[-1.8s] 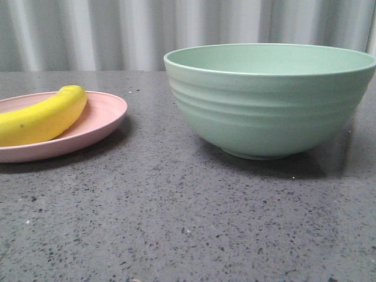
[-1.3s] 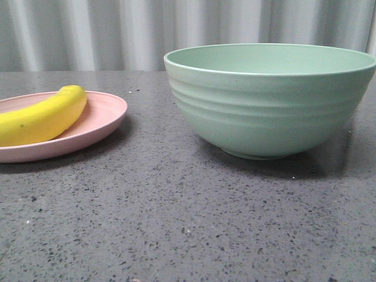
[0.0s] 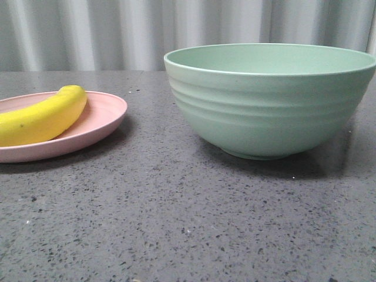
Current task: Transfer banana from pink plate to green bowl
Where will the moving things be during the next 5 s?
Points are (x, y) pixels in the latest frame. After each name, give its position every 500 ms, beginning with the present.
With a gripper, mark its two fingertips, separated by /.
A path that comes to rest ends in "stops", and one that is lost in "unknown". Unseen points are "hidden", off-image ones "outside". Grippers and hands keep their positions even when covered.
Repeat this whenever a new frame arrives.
yellow banana: (28, 119) (28, 119) (28, 119) (28, 119) (28, 119) (28, 119) (28, 119) (28, 119) (28, 119) (28, 119) (23, 113)
black gripper: outside outside outside outside outside outside outside outside (26, 74)/(2, 67) (40, 129)/(13, 116) (41, 134)/(13, 120)

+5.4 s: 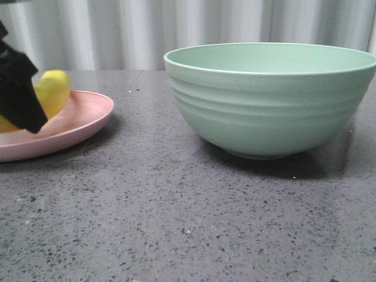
yellow banana: (19, 106) (58, 18) (84, 11) (110, 5) (157, 3) (235, 9) (280, 41) (304, 57) (320, 72) stops
black gripper: (39, 128)/(12, 115) (106, 39)/(70, 28) (139, 25)/(104, 17) (173, 11)/(138, 7) (193, 3)/(159, 0) outside outside (241, 11)/(322, 1) outside outside outside

